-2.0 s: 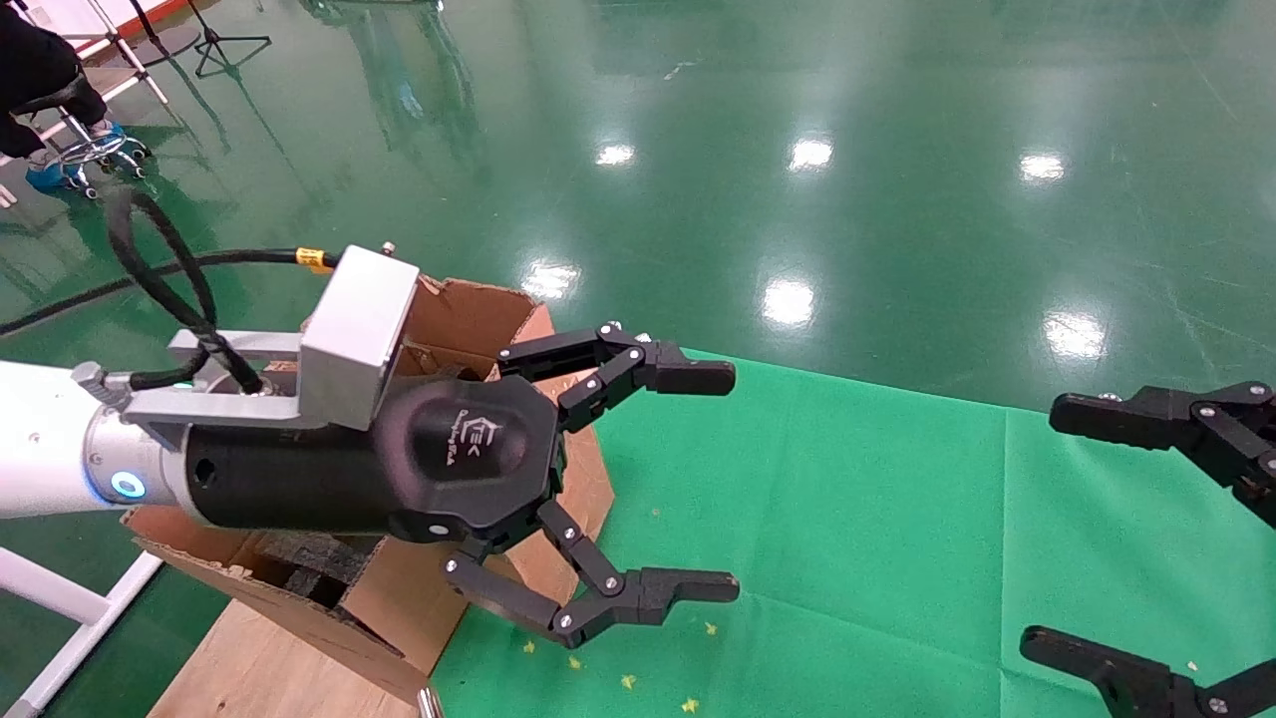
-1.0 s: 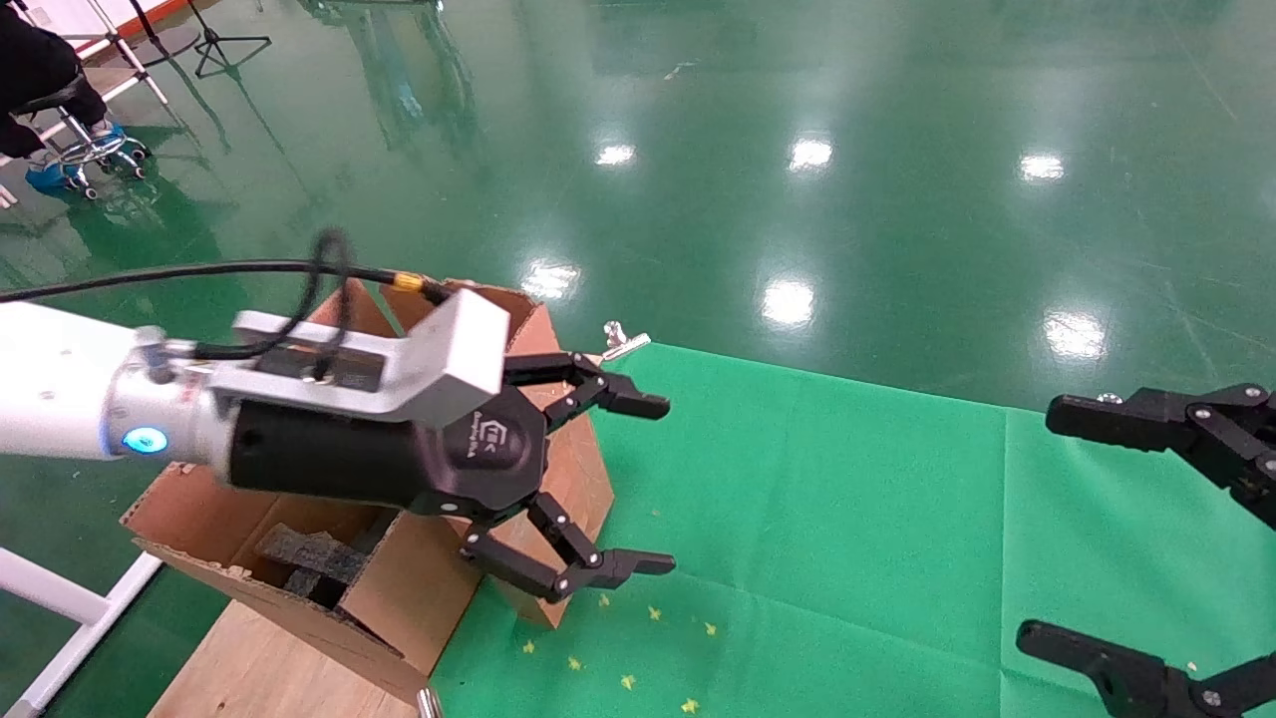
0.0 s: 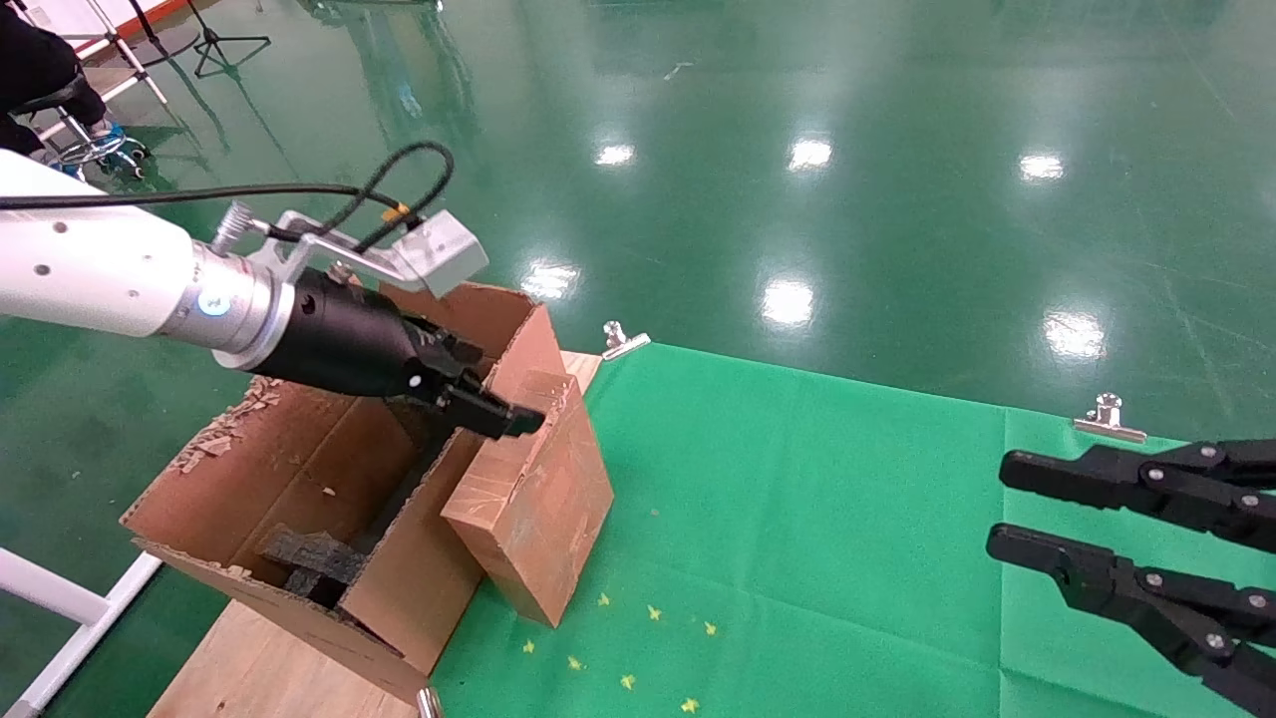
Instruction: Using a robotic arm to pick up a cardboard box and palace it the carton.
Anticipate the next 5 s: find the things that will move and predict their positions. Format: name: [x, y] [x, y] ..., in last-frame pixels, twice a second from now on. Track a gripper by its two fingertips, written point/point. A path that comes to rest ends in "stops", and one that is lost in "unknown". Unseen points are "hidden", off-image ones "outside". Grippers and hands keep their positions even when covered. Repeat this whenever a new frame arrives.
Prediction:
small brown cardboard box: [532, 499] [532, 499] [532, 499] [532, 499] [534, 494] [531, 317] [364, 316] [314, 385] [309, 437] [314, 457] [322, 469]
robot's left gripper: [548, 423]/[508, 364] [558, 454]/[513, 405] [564, 472]/[519, 424] [563, 469]/[522, 424] [563, 455]/[534, 424] [522, 277]/[509, 265] [342, 251]/[332, 244] [298, 350]/[289, 344] [302, 400]/[293, 395] [312, 431]/[303, 426] [314, 433]/[298, 424]
robot's right gripper: [1212, 649]/[1222, 553] [1206, 608]/[1209, 586] [1207, 603]/[1208, 589] [1208, 627]/[1214, 569] [1229, 690]/[1241, 529] outside outside stops

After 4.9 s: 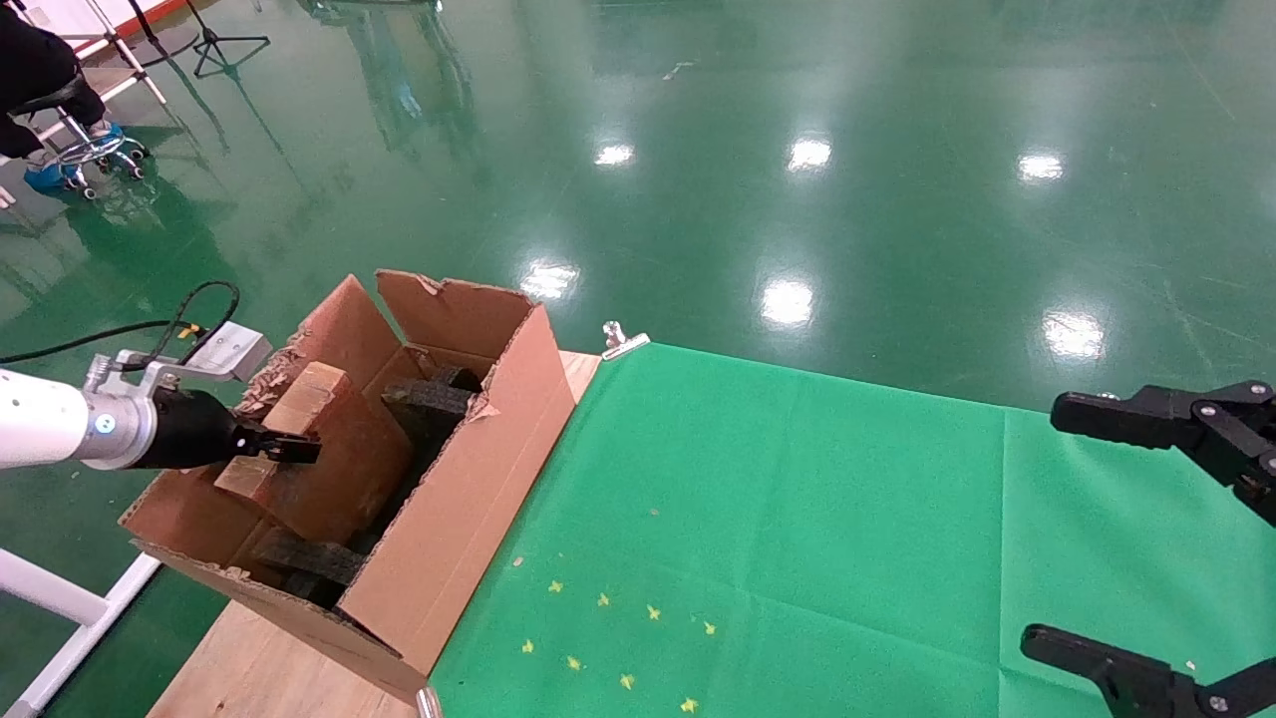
small brown cardboard box: [315, 465] [356, 494] [367, 505] [371, 509] [371, 509] [371, 509] [371, 509] [371, 509] hidden hidden hidden
robot's left gripper: [313, 432]/[299, 425] [330, 415]/[298, 397] [374, 341]/[329, 303] [424, 344]/[380, 297] [522, 365]/[487, 306] [612, 406]/[586, 323] [686, 485]/[674, 357] [714, 587]/[720, 397] [714, 582]/[718, 395] stops

